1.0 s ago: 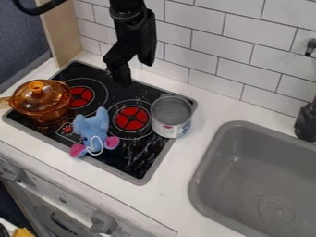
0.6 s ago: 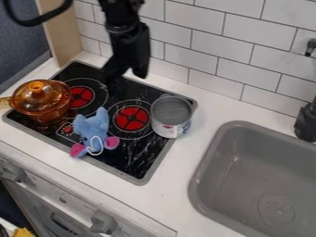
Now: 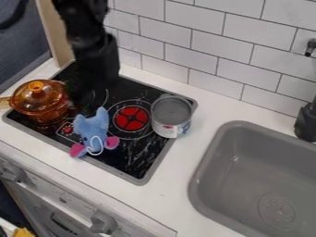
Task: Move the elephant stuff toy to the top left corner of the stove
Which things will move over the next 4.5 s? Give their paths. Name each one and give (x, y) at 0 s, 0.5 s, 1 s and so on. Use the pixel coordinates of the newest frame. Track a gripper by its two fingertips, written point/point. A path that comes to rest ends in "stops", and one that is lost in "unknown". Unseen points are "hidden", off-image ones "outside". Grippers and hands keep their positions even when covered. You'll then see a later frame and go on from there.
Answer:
blue plush elephant toy: (93, 133) (93, 133) (93, 134) (92, 124) (81, 112) (77, 67) (74, 50) (74, 57) (74, 65) (74, 71)
black robot gripper: (86, 110)/(112, 88) (91, 140)/(114, 116) (98, 158)/(119, 131) (101, 145)/(110, 132) (92, 131)/(101, 119) (89, 86)/(97, 76) (85, 68)/(92, 57) (82, 74)/(92, 60) (79, 80)/(92, 62) (77, 85)/(92, 64)

